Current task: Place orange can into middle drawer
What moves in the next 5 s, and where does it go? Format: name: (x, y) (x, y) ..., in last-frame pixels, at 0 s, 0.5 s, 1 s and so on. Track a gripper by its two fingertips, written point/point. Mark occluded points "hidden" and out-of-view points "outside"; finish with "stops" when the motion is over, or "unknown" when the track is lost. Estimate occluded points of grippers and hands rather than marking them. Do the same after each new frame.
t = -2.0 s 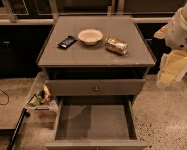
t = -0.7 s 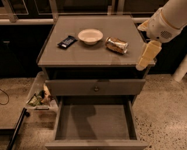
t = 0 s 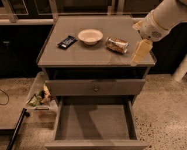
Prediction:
robot gripper: (133, 64)/(133, 27) (128, 62)/(131, 27) (121, 58)/(128, 27) (116, 56)/(126, 29) (113, 54)/(123, 30) (111, 54)/(120, 33) (111, 54)/(117, 37) (110, 51)/(113, 40) (111, 49)/(113, 40) (111, 48)/(113, 38) (116, 51)/(117, 37)

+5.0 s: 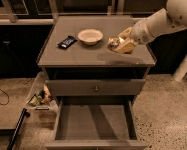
orange can: (121, 46) (128, 58) (130, 74) (130, 85) (126, 92) (118, 102) (109, 112) (108, 113) (107, 114) (107, 114) (106, 115)
robot gripper: (116, 51)/(117, 37) (123, 64)/(124, 48) (124, 81)/(126, 66) (124, 91)/(126, 77) (120, 98)/(122, 84) (113, 107)/(115, 95) (105, 117)/(107, 106) (105, 118)/(107, 106) (103, 119)/(106, 108) (103, 120)/(106, 109) (102, 120)/(104, 109)

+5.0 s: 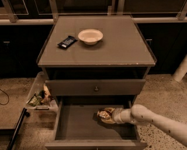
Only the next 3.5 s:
orange can: (106, 115) (105, 116) (105, 117) (105, 117) (105, 117) (105, 118) stops
robot gripper: (102, 120)/(104, 109) (101, 121)/(103, 110) (100, 122)/(103, 110) (100, 123)/(103, 111) (104, 126)/(106, 108) (109, 130)/(111, 103) (117, 131)/(118, 99) (123, 132)/(123, 97)

